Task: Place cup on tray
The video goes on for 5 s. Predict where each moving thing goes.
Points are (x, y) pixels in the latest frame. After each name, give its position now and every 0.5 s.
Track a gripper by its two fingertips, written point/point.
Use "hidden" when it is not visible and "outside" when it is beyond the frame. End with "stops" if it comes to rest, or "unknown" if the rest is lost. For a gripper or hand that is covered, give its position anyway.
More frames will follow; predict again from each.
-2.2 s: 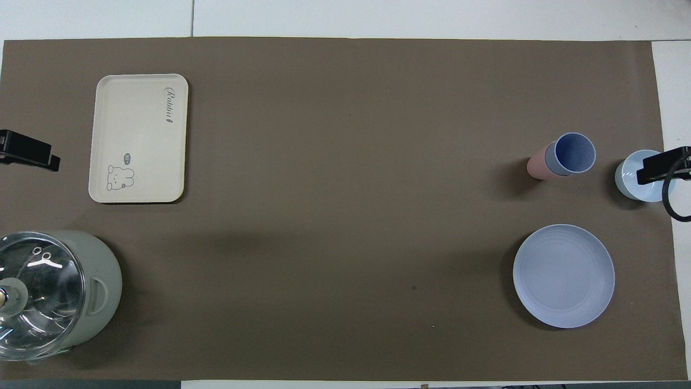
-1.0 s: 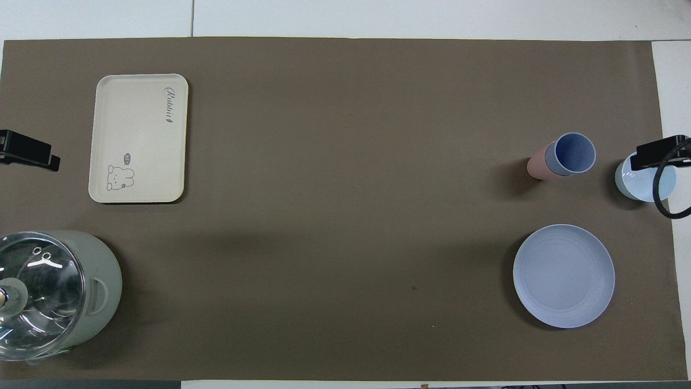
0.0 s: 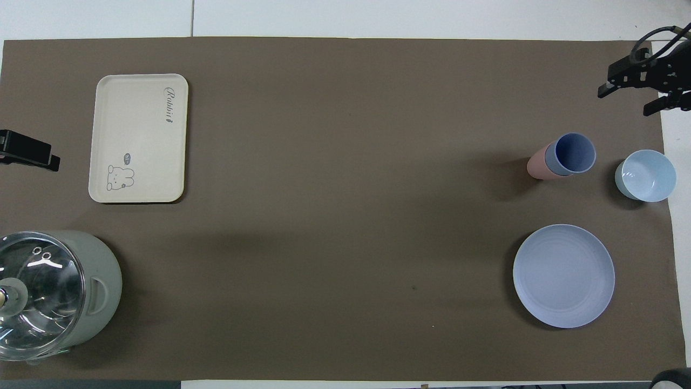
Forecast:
blue cup: (564, 157) (564, 157) (564, 157) (564, 157) (564, 157) (564, 157) (563, 157) (573, 149) (545, 135) (458, 125) (356, 136)
pink cup: (552, 161) (552, 161) (552, 161) (552, 161) (552, 161) (552, 161) (549, 162) (555, 154) (527, 142) (446, 137) (354, 149)
robot's left gripper: (49, 163)/outside (49, 163)/outside (49, 163)/outside (49, 163)/outside (49, 163)/outside (49, 163)/outside (49, 163)/outside (49, 163)/outside (49, 163)/outside (66, 150)/(6, 155) (154, 132)/(99, 156)
robot's right gripper: (643, 109)/(600, 92) (618, 126)/(587, 101) (596, 149)/(572, 118) (575, 173)/(554, 140) (569, 178)/(549, 144) (559, 182)/(542, 147) (548, 180)/(536, 151) (555, 172)/(546, 139) (528, 167)/(518, 132) (436, 157)/(429, 121) (340, 173)/(342, 138)

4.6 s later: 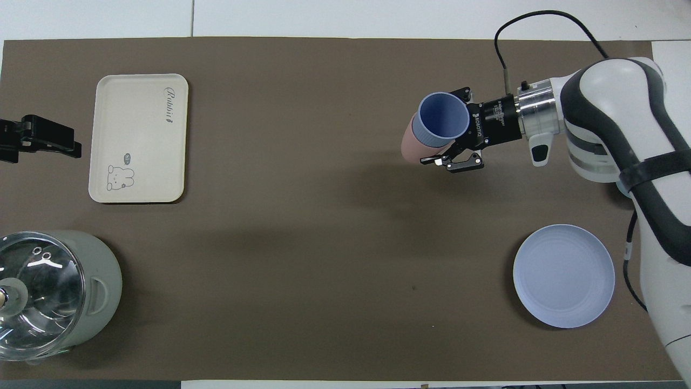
blue cup: (437, 123) (336, 140) (297, 157) (291, 159) (282, 149) (264, 138) (171, 124) (128, 137) (128, 140) stops
pink cup: (428, 136) (335, 152) (299, 166) (293, 168) (293, 168) (294, 167) (306, 158) (366, 140) (475, 141) (535, 158) (545, 161)
robot's left gripper: (77, 149)/(17, 155) (175, 126)/(125, 156) (253, 126)/(213, 162) (273, 152)/(237, 180) (267, 168)/(265, 170) (235, 147)/(233, 150) (123, 141)/(121, 143) (105, 141)/(103, 143) stops
robot's right gripper: (418, 160)/(413, 124) (327, 178)/(330, 143) (293, 192)/(300, 156) (287, 192)/(295, 157) (287, 192)/(295, 157) (288, 190)/(296, 155) (298, 183)/(307, 148) (355, 163)/(359, 127) (475, 164)/(472, 128) (529, 180)/(522, 147) (539, 180)/(529, 150)

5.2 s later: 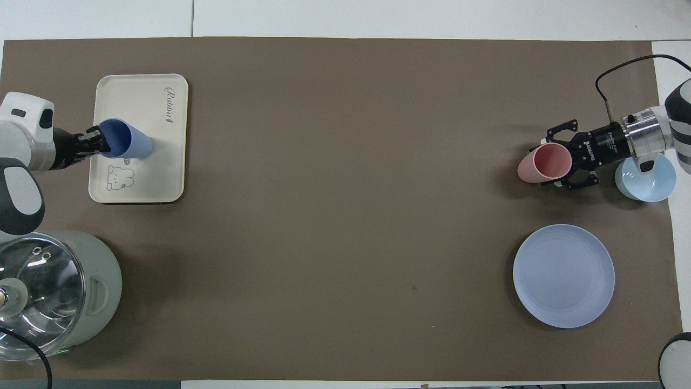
robot's left gripper: (103, 144)/(101, 146) (108, 137)/(84, 150) (102, 149)/(55, 152) (70, 153)/(15, 152) (79, 148)/(24, 147) (66, 145)/(7, 148) (67, 143)/(8, 150) (72, 144)/(14, 153) stops
robot's right gripper: (539, 182)/(529, 152) (541, 184)/(529, 154) (555, 189)/(541, 153) (592, 176)/(574, 141) (638, 151)/(609, 116) (684, 149)/(632, 130) outside/(645, 166) (690, 183)/(627, 177) (690, 178)/(628, 172) stops

